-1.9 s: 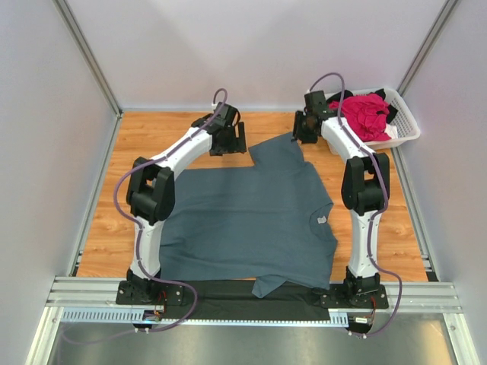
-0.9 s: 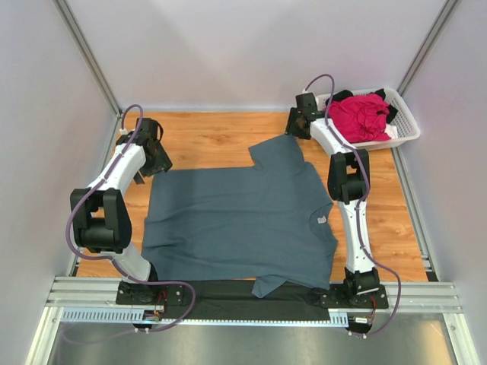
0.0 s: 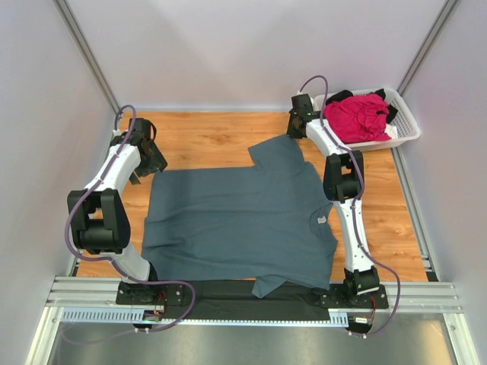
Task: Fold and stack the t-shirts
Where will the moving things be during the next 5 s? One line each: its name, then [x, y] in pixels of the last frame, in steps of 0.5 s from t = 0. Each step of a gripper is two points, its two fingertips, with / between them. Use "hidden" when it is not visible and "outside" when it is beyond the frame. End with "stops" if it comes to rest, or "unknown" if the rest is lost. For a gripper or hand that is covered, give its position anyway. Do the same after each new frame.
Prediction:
robot's left gripper: [140, 182]/[159, 171] [146, 187]/[161, 177] [149, 175]/[161, 168] [154, 173]/[158, 171] [156, 167]/[156, 167] [150, 149]/[160, 145] [151, 168]/[159, 164] [151, 171]/[159, 167] [148, 167]/[158, 161] [152, 168]/[159, 165] [157, 166]/[157, 166]
robot's right gripper: [293, 137]/[293, 137] [292, 135]/[292, 135] [291, 131]/[291, 131] [291, 131]/[291, 131] [291, 127]/[291, 127] [291, 114]/[291, 114] stops

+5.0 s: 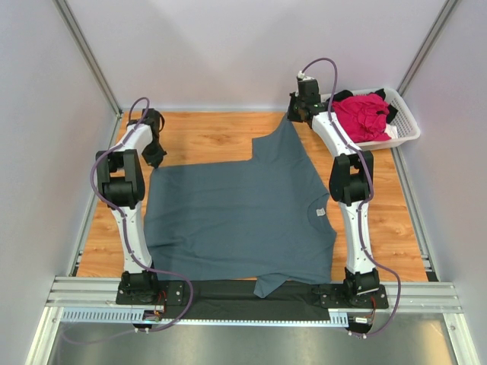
blue-grey t-shirt: [245, 214] [239, 203] [234, 168] [231, 145] [250, 176] [267, 205] [248, 212] [236, 206] [236, 168] [244, 139] [261, 160]
robot's left gripper: [156, 167]/[156, 167] [158, 134]/[158, 134] [154, 106]/[154, 106] [131, 88]/[131, 88] [104, 116]/[104, 116] [48, 153]/[48, 153] [85, 117]/[85, 117] [142, 144]/[142, 144] [148, 109]/[148, 109] [115, 85]/[115, 85] [69, 111]/[69, 111]
robot's right gripper: [290, 117]/[290, 117] [293, 106]/[293, 106] [301, 70]/[301, 70] [319, 54]/[319, 54] [378, 80]/[378, 80] [433, 112]/[433, 112] [387, 77]/[387, 77] [310, 102]/[310, 102] [302, 66]/[302, 66] [347, 35]/[347, 35] [438, 48]/[438, 48]

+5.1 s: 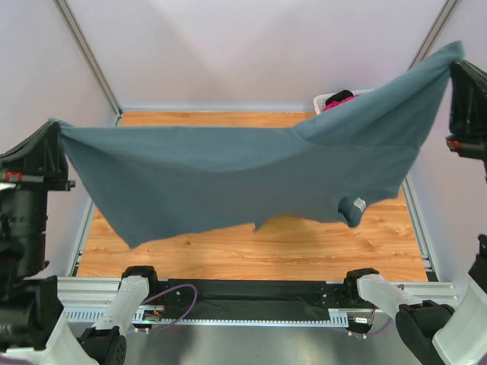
blue-grey t-shirt: [264, 163] [264, 202] [238, 205] [237, 190] [236, 185] [236, 185] [236, 188] [237, 187] [235, 188] [233, 191] [232, 196]
robot's left gripper: [53, 117]/[53, 117] [71, 101]/[71, 101] [139, 132]/[139, 132] [149, 142]/[149, 142] [150, 124]/[150, 124] [147, 124]/[147, 124] [147, 131]/[147, 131] [146, 137]/[146, 137] [141, 134]/[141, 134] [141, 138]/[141, 138] [140, 145]/[140, 145]
robot's right gripper: [463, 54]/[463, 54] [422, 38]/[422, 38] [312, 82]/[312, 82] [294, 101]/[294, 101] [292, 87]/[292, 87] [292, 90]/[292, 90] [290, 101]/[290, 101] [291, 95]/[291, 95] [293, 102]/[293, 102] [296, 111]/[296, 111] [298, 129]/[298, 129]

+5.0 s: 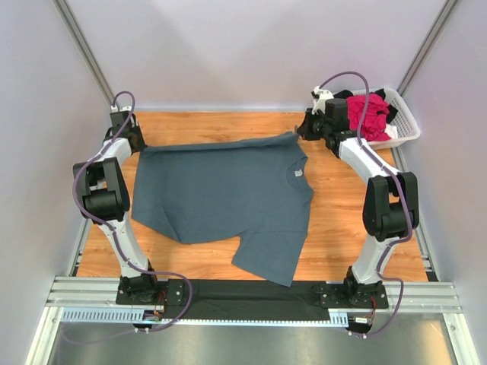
robot's left gripper: [140, 147]/[140, 147] [139, 150]/[139, 150] [139, 152]/[139, 152] [140, 156]/[140, 156] [139, 157]/[139, 157] [133, 163]/[144, 161] [128, 128]/[150, 123] [173, 144]/[192, 139] [176, 150]/[195, 145] [177, 152]/[195, 147] [177, 154]/[196, 149]
robot's right gripper: [298, 131]/[298, 131] [300, 139]/[300, 139] [300, 147]/[300, 147] [301, 157]/[301, 157] [301, 160]/[301, 160] [299, 168]/[303, 168] [286, 154]/[306, 153] [264, 153]/[279, 152] [263, 150]/[273, 150] [264, 155]/[265, 155] [265, 156]/[265, 156]

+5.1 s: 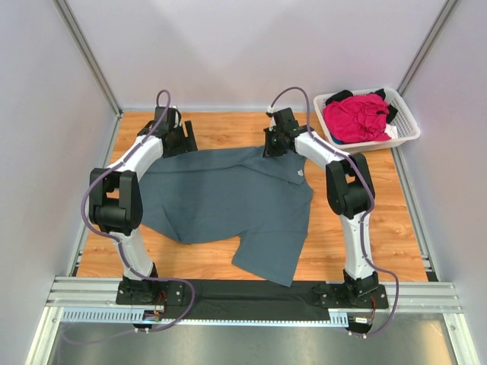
robot's left gripper: [178, 154]/[196, 149] [180, 159]/[198, 155] [181, 159]/[198, 154] [195, 156]/[212, 152] [249, 161]/[266, 163] [256, 169]/[271, 173] [257, 170]/[272, 174] [258, 171]/[272, 175] [253, 175]/[268, 179] [241, 183]/[258, 182] [237, 194]/[250, 190]
robot's right gripper: [264, 156]/[264, 156] [258, 167]/[258, 167] [247, 182]/[251, 181] [268, 168]/[281, 169] [291, 168]/[297, 170] [292, 179]/[293, 179] [296, 183]/[296, 183] [295, 192]/[295, 192] [292, 199]/[292, 199] [292, 207]/[297, 207] [293, 187]/[298, 188]

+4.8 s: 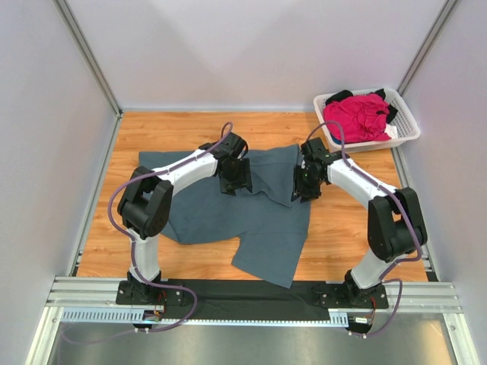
robot's left gripper: [237, 195]/[252, 191] [239, 192]/[250, 189] [243, 191]/[243, 191] [239, 189]/[239, 189] [233, 190]/[239, 189] [159, 169]/[170, 160] [151, 211]/[162, 202] [153, 205]/[162, 200] [158, 206]/[164, 204] [160, 206]/[160, 206] [155, 208]/[155, 208]
robot's right gripper: [292, 200]/[300, 201] [295, 189]/[300, 190] [299, 188]/[303, 189] [299, 191]/[302, 191] [297, 193]/[301, 194] [291, 179]/[299, 180] [298, 211]/[306, 213] [303, 211]/[311, 214] [307, 221]/[315, 223] [306, 236]/[314, 240] [293, 263]/[303, 266]

